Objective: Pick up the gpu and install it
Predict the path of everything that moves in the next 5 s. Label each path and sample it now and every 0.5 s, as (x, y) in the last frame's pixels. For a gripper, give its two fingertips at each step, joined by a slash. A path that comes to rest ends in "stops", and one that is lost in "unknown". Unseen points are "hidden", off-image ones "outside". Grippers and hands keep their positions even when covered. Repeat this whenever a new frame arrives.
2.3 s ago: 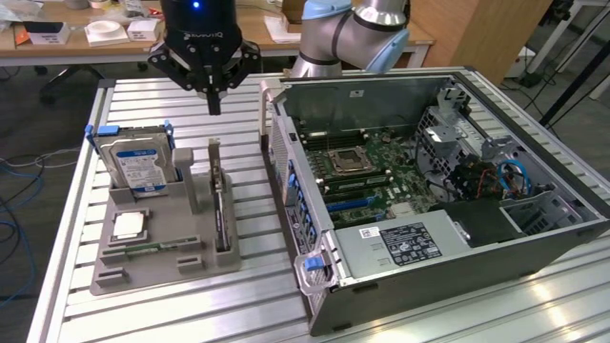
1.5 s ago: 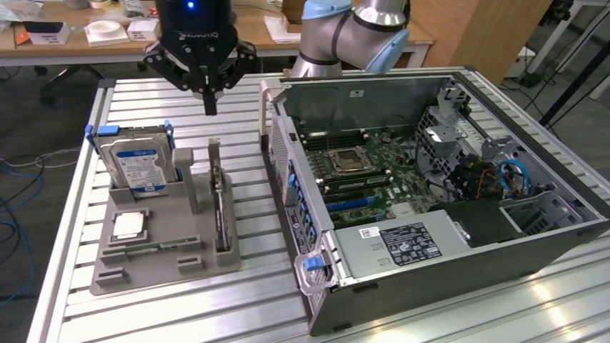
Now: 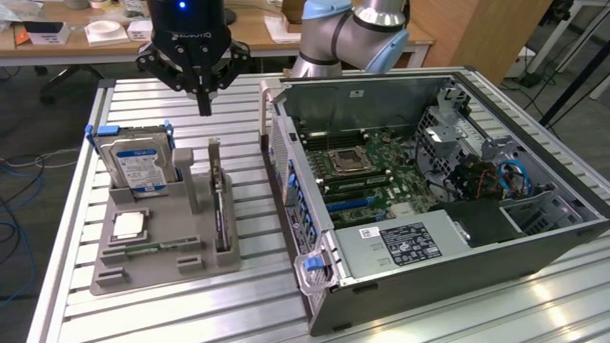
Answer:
gripper: (206, 114)/(206, 114) (207, 114)/(206, 114) (208, 115)/(207, 115) (208, 115)/(207, 115) (208, 115)/(207, 115) (208, 117)/(208, 117) (208, 119)/(208, 120) (209, 122)/(208, 122) (209, 125)/(209, 125) (210, 129)/(209, 129) (210, 133)/(209, 133)

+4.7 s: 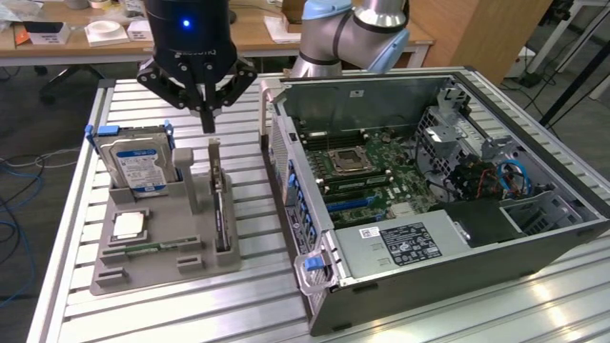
gripper: (210, 131)/(209, 131) (210, 134)/(209, 134) (210, 136)/(209, 136) (210, 139)/(209, 139) (209, 140)/(209, 140) (209, 142)/(208, 142) (209, 142)/(208, 142) (215, 141)/(203, 142) (222, 140)/(196, 142) stops

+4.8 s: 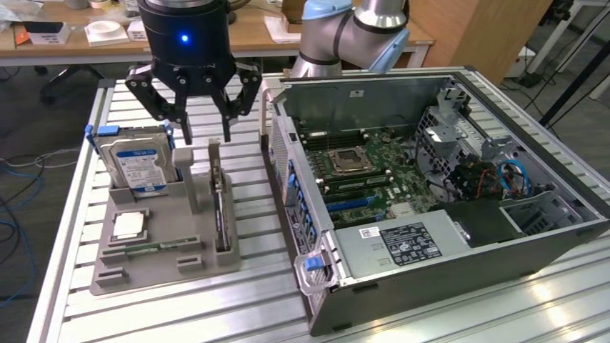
gripper: (226, 140)/(191, 142) (226, 144)/(192, 146) (226, 147)/(193, 149) (226, 149)/(193, 151) (227, 152)/(194, 154) (227, 155)/(194, 157) (227, 158)/(195, 160) (228, 161)/(195, 163) (228, 163)/(196, 166) stops

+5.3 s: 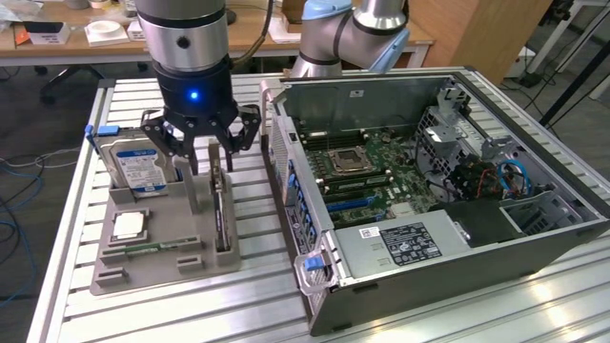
gripper: (228, 169)/(197, 172) (228, 171)/(197, 174) (229, 174)/(198, 177) (229, 178)/(198, 180) (229, 181)/(198, 184) (229, 183)/(199, 186) (229, 183)/(199, 186) (229, 184)/(199, 186) (229, 185)/(199, 188) stops

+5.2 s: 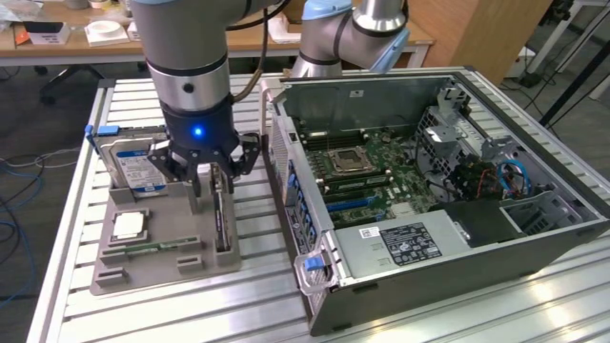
gripper: (229, 191)/(200, 194) (229, 194)/(200, 197) (229, 197)/(200, 200) (229, 199)/(200, 202) (230, 201)/(202, 204) (231, 203)/(203, 206) (232, 205)/(204, 208) (232, 208)/(204, 210) stops

